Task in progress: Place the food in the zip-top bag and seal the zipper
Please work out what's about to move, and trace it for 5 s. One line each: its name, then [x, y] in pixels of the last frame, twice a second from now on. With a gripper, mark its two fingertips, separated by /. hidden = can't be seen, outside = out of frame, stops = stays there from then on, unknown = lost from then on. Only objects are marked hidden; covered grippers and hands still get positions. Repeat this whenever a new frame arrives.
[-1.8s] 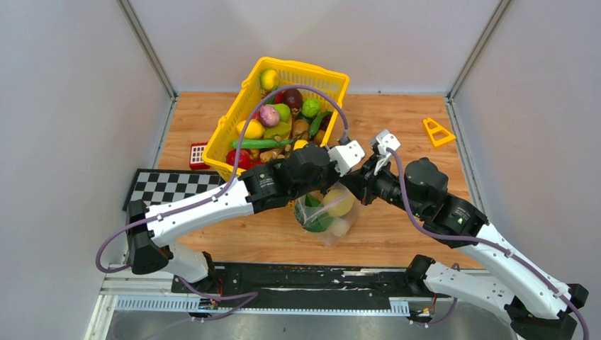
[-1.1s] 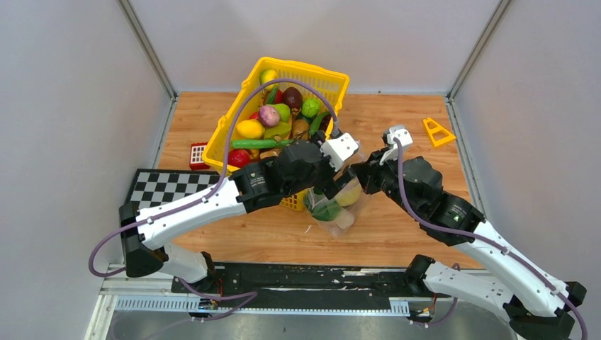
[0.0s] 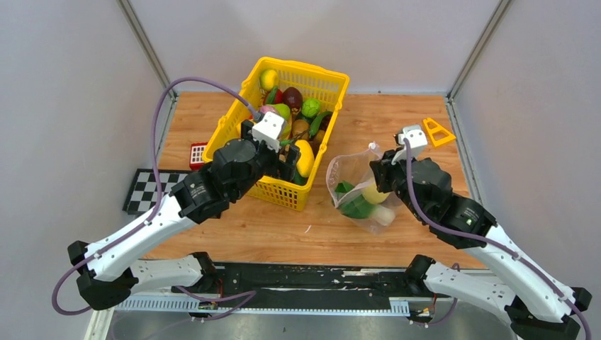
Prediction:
purple onion: [269, 116] [269, 116] hidden [269, 116] hidden hidden hidden hidden [324, 153] [332, 164] [340, 168]
pale yellow potato: [376, 192] [368, 192] [367, 193] [368, 192] [368, 192] [367, 192] stops
robot's left gripper: [271, 138]/[299, 153] [266, 140]/[294, 152] [260, 141]/[287, 151] [256, 139]/[283, 146] [260, 137]/[286, 142] [259, 127]/[285, 131] [253, 114]/[278, 115] [260, 117]/[276, 118] [302, 127]/[315, 137] [328, 166]/[336, 179] [338, 174]/[346, 190]
robot's right gripper: [372, 162]/[372, 162] [366, 163]/[367, 162] [366, 161]/[367, 161] [368, 161]/[369, 161] [370, 160]/[370, 160] [369, 161]/[369, 161] [366, 162]/[367, 162] [363, 163]/[364, 163] stops

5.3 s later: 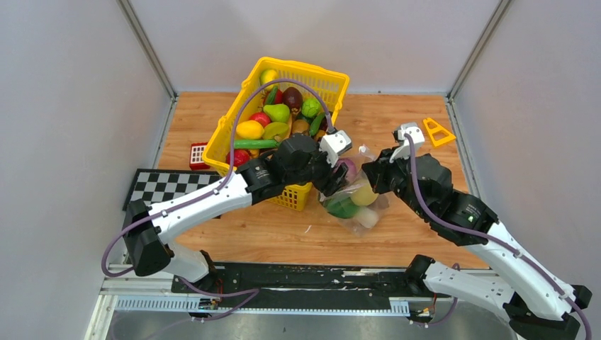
purple onion: [345, 170] [345, 177] [346, 182] [345, 182] [344, 182] stops
yellow lemon: [250, 129] [250, 129] [250, 129] [250, 129] hidden hidden hidden hidden [297, 134] [331, 168] [334, 168]
robot's left gripper: [336, 167]/[348, 182] [332, 158]/[349, 182] [283, 138]/[310, 153] [231, 135]/[260, 129] [232, 137]/[256, 125] [236, 134]/[254, 122] [236, 133]/[250, 124] [247, 124]/[262, 117] [281, 120]/[295, 122] [325, 160]/[333, 174] [329, 163]/[340, 180]

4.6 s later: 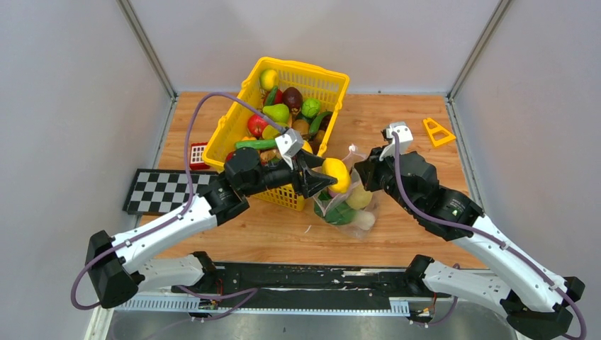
clear zip-top bag: [347, 193] [349, 192] [353, 198] [357, 201] [349, 195] stops
yellow lemon: [335, 175] [333, 167] [346, 173] [360, 182] stops
pale yellow potato: [359, 196] [359, 198] [363, 205] [371, 208] [363, 203] stops
robot's left gripper: [328, 164]/[336, 179] [326, 159]/[338, 176] [342, 162]/[351, 180] [359, 177]/[366, 194] [355, 171]/[364, 192] [344, 171]/[355, 195] [320, 154]/[338, 181] [265, 133]/[292, 144] [269, 135]/[294, 141] [291, 140]/[311, 145] [297, 145]/[310, 149]

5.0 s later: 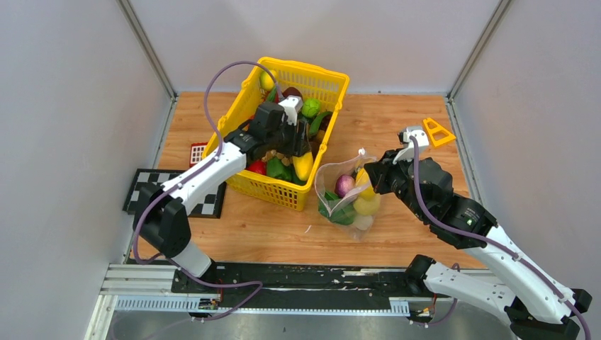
long yellow mango: [302, 162] [288, 171] [289, 174] [288, 173] [287, 172] [286, 171] [284, 166] [278, 149] [316, 157] [334, 167] [340, 170]
robot's left gripper: [297, 145]/[310, 149] [293, 144]/[295, 145] [280, 153]/[300, 164] [287, 165]/[301, 178] [286, 167]/[297, 176] [286, 166]/[298, 178] [282, 163]/[292, 173] [275, 139]/[289, 147] [315, 141]/[323, 150] [343, 163]/[352, 175] [335, 159]/[347, 169]

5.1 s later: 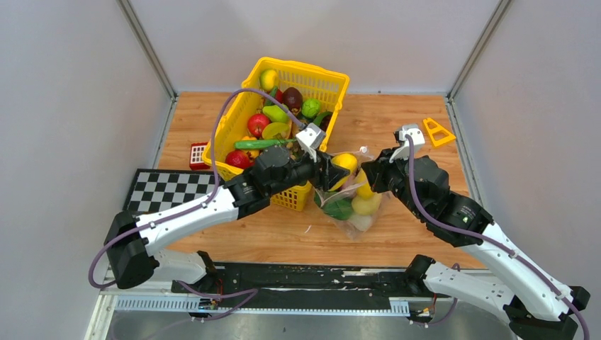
clear zip-top bag: [351, 191] [354, 192] [355, 192] [356, 191] [357, 191] [357, 189] [356, 188] [343, 189] [333, 190] [329, 193] [326, 195]
purple onion: [348, 187] hidden hidden hidden [355, 192] [356, 192] [355, 192] [340, 192] [330, 195] [326, 198] [324, 199]
yellow lemon: [366, 184] [369, 186] [372, 186] [373, 187] [373, 187] [374, 186] [374, 186] [356, 181] [349, 186] [346, 191] [345, 193]
long yellow mango: [341, 170] [351, 174] [353, 175] [350, 175] [350, 175] [352, 175] [351, 174] [335, 172] [332, 174] stops
green and white bok choy: [343, 210] [346, 210] [348, 211] [350, 211] [350, 210] [350, 209] [348, 208] [336, 213] [323, 216] [319, 218] [315, 217]
pale yellow potato: [366, 203] [369, 204] [370, 204] [371, 204] [372, 204] [373, 204] [372, 204] [358, 205] [347, 212] [342, 216] [339, 216]
robot's left gripper: [337, 160]/[348, 170] [347, 165]/[361, 177] [336, 162]/[353, 183] [323, 190]/[337, 211] [319, 191]/[335, 206] [332, 189]/[338, 194] [331, 188]/[331, 188] [316, 190]/[316, 190] [299, 182]/[299, 182] [292, 178]/[292, 178] [290, 175]/[290, 175]
robot's right gripper: [363, 164]/[364, 164] [365, 164]/[366, 164] [370, 162]/[370, 162] [374, 162]/[374, 162] [374, 162]/[374, 162] [374, 162]/[375, 162] [373, 161]/[382, 160] [383, 150]/[405, 145] [355, 168]/[364, 165] [348, 181]/[353, 178] [320, 198]/[320, 198]

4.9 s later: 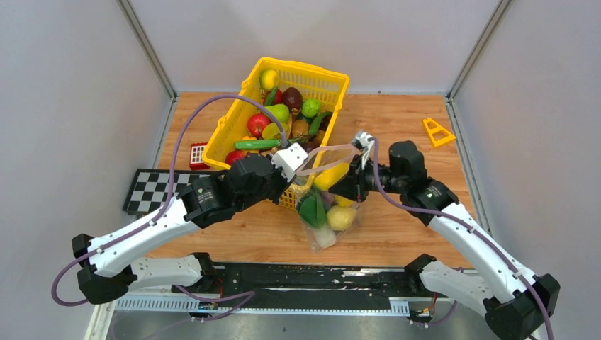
clear zip-top bag: [328, 194] [322, 195] [316, 195] [317, 195] [320, 200] [319, 205] [315, 205] [311, 205] stops
purple onion: [325, 199] [320, 197] [316, 195] [315, 197] [317, 205] [315, 208] [312, 208] stops
yellow lemon: [345, 193] hidden hidden [335, 192] [334, 195] [331, 197] [328, 196] stops
long yellow mango: [332, 176] [324, 173] [316, 171] [319, 174] [320, 181] [315, 185] [312, 184] stops
green and white bok choy: [316, 218] [310, 215] [303, 212] [303, 214] [308, 224] [310, 231] [305, 229] [300, 226] stops
pale yellow potato: [341, 217] [334, 214] [328, 211] [328, 215] [331, 221] [331, 223] [328, 223] stops
robot's left gripper: [290, 176]/[290, 176] [288, 173]/[288, 173] [280, 168]/[280, 168] [286, 172]/[286, 172] [292, 193]/[292, 193] [303, 203]/[303, 203] [280, 190]/[280, 190] [267, 190]/[267, 190] stops
robot's right gripper: [328, 189]/[329, 188] [309, 186]/[310, 186] [296, 180]/[297, 179] [348, 164]/[354, 158] [352, 183]/[362, 171] [349, 176]/[359, 165] [340, 174]/[349, 166] [329, 159]/[336, 151] [322, 159]/[324, 150] [322, 159]/[322, 157] [330, 154]/[330, 154]

